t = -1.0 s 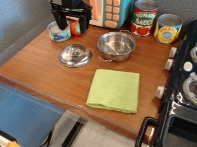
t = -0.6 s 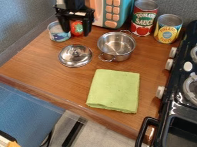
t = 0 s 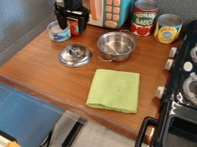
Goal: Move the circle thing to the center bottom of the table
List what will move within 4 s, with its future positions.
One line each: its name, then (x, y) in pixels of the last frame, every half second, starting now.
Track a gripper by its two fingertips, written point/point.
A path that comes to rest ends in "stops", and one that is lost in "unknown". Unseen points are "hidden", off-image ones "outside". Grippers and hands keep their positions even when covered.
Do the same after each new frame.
blue tuna can: (59, 31) (59, 31) (60, 32) (57, 32) (55, 36) (53, 48) (51, 60) (54, 73) (58, 78)
black robot gripper: (63, 29)/(81, 33) (60, 31)/(76, 35) (61, 32)/(69, 34) (60, 30)/(66, 31) (60, 34)/(63, 35) (58, 46)/(62, 47) (56, 58)/(61, 59) (61, 73)/(65, 74) (57, 69)/(67, 71)

